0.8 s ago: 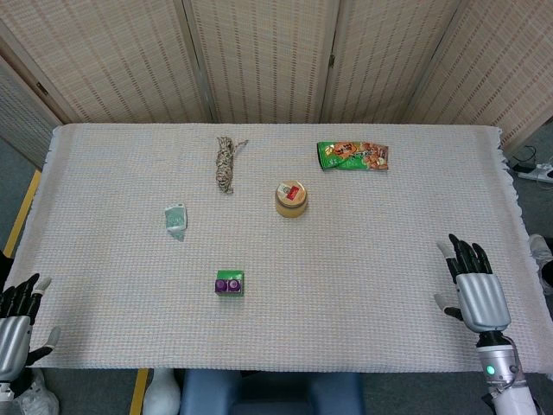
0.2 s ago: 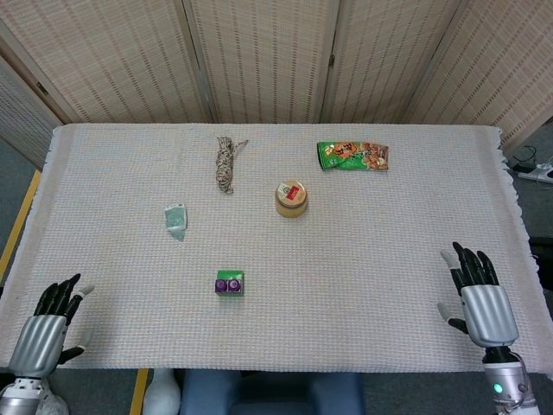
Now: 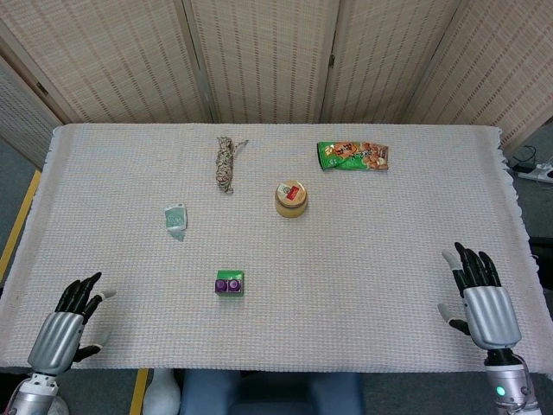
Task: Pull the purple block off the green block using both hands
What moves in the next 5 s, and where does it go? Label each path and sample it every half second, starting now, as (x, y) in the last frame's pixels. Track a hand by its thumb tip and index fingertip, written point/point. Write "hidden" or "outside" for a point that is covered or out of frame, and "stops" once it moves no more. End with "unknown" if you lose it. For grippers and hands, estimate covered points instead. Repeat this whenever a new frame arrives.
purple block: (228, 285) (228, 285) (228, 285) (228, 285) (228, 285) (229, 285) (232, 284) (219, 275) (200, 263) (205, 258) (215, 258)
green block: (230, 283) (230, 283) (230, 283) (230, 283) (230, 283) (231, 283) (235, 280) (223, 268) (209, 258) (218, 254) (229, 253)
left hand: (110, 330)/(114, 292) (148, 318)/(152, 285) (182, 306)/(186, 278) (204, 300)/(207, 274) (216, 298)/(219, 276) (221, 295)/(224, 276) (226, 294)/(227, 275) (215, 285)/(212, 265) (197, 275)/(194, 254) (203, 270)/(200, 249) (215, 271)/(211, 248)
right hand: (439, 305)/(443, 252) (443, 303)/(448, 249) (448, 300)/(457, 246) (455, 299)/(466, 245) (455, 301)/(466, 246) (469, 302)/(488, 246) (493, 301)/(523, 245) (483, 299)/(508, 243) (430, 293)/(441, 237) (363, 283)/(363, 230) (312, 280)/(307, 232)

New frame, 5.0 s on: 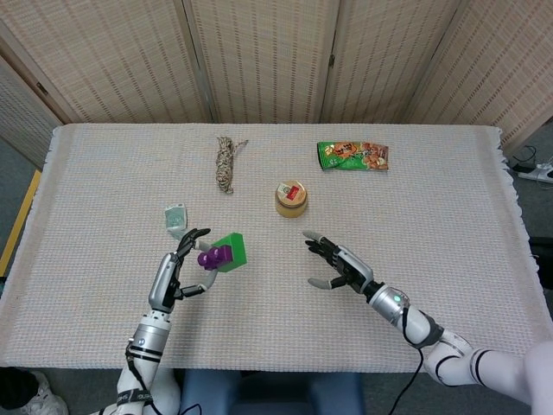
purple block: (216, 258) (230, 264) (250, 272) (266, 278) (267, 280) (268, 278) (253, 265) (216, 279) (201, 286) (205, 285) (206, 283)
green block: (230, 253) (243, 259) (262, 268) (278, 274) (280, 276) (279, 275) (283, 277) (331, 266) (372, 275) (378, 275) (368, 275)
left hand: (215, 271)/(212, 248) (229, 277)/(226, 255) (248, 284)/(245, 263) (264, 290)/(261, 269) (265, 292)/(261, 271) (262, 290)/(262, 269) (249, 278)/(247, 257) (209, 290)/(211, 271) (194, 295)/(193, 277) (197, 293)/(197, 276) (196, 292)/(194, 250)
right hand: (309, 280)/(304, 233) (294, 282)/(286, 232) (287, 286)/(276, 241) (283, 289)/(270, 248) (280, 290)/(270, 258) (281, 288)/(270, 258) (287, 288)/(277, 259) (333, 282)/(325, 251) (372, 290)/(366, 260) (378, 289)/(372, 261) (383, 290)/(376, 240)

